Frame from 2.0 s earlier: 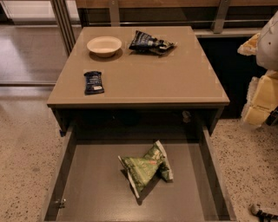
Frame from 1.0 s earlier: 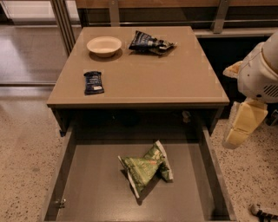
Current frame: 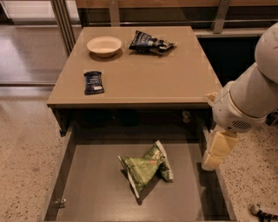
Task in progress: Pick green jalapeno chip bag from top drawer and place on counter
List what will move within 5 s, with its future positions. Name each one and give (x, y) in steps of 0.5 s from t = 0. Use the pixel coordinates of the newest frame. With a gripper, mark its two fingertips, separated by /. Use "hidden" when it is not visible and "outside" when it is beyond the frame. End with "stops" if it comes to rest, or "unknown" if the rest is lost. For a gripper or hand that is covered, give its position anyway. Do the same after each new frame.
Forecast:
green jalapeno chip bag: (146, 167) (146, 167) (146, 167) (146, 167) (146, 167) (146, 167) (146, 167) (146, 168) (144, 171) (143, 175) (143, 177)
robot gripper: (204, 98)/(207, 168) (201, 104)/(203, 172) (191, 118)/(193, 183) (182, 129)/(183, 191) (173, 138)/(173, 198) (167, 139)/(166, 197) (159, 143)/(159, 199) (155, 148)/(155, 198) (153, 155)/(152, 187) (152, 164)/(153, 178) (152, 165)/(153, 178)

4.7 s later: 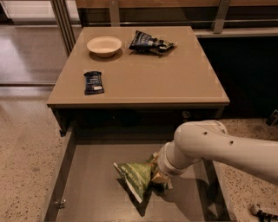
green jalapeno chip bag: (143, 176) (143, 177) (144, 171) (145, 162) (146, 147) (146, 129) (145, 122) (145, 115) (145, 105) (146, 93) (147, 76)
robot gripper: (152, 165)/(153, 178) (152, 166)/(153, 179) (154, 159)/(155, 171) (157, 147)/(158, 160) (159, 130)/(161, 143) (159, 111)/(162, 126) (157, 104)/(161, 118) (156, 97)/(160, 112) (156, 88)/(160, 101) (157, 77)/(161, 90) (158, 59)/(162, 73)

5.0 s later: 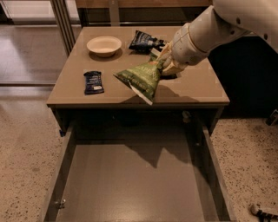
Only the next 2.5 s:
green jalapeno chip bag: (147, 76) (148, 81) (147, 83) stops
robot gripper: (158, 59)/(162, 73) (159, 65)/(163, 78) (159, 70)/(163, 82) (158, 72)/(163, 84) (158, 72)/(163, 84) (157, 60)/(165, 101)

